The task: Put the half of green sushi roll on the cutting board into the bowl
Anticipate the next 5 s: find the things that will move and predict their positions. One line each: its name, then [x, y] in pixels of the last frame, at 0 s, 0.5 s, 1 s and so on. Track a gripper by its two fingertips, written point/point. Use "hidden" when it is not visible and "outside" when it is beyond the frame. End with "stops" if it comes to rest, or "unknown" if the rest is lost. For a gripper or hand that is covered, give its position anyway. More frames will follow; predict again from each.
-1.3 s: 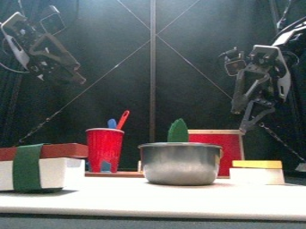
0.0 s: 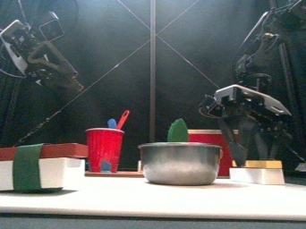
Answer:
green sushi roll half: hidden hidden hidden hidden hidden hidden hidden [207, 106] [201, 125] [197, 137] hidden
green leafy toy: [178, 135] [178, 135] [178, 135] [178, 135] [178, 135] [178, 135] [178, 135] [178, 135] [170, 135] [169, 135] [174, 135]
left gripper: [77, 74]/[83, 89] [76, 76]/[82, 90] [76, 76]/[82, 91] [76, 76]/[81, 91] [75, 77]/[81, 92] [75, 78]/[81, 92] [75, 78]/[80, 93] [75, 78]/[80, 93] [73, 79]/[78, 94] [71, 81]/[77, 95] [72, 78]/[78, 92]
right gripper: [240, 166]/[268, 166] [243, 152]/[268, 155] [265, 113]/[286, 117] [288, 102]/[300, 97] outside outside outside [190, 114]/[218, 120] [180, 126]/[213, 133] [169, 128]/[206, 140] [175, 107]/[206, 127]

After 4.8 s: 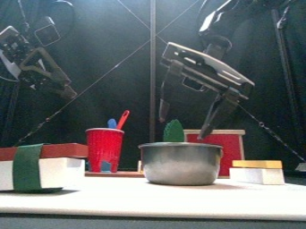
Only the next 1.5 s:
left gripper: [71, 82]/[76, 96] [75, 73]/[80, 87] [84, 66]/[89, 81] [89, 62]/[94, 77]
right gripper: [162, 121]/[200, 139] [194, 87]/[214, 110] [212, 83]/[221, 106] [223, 80]/[224, 104]

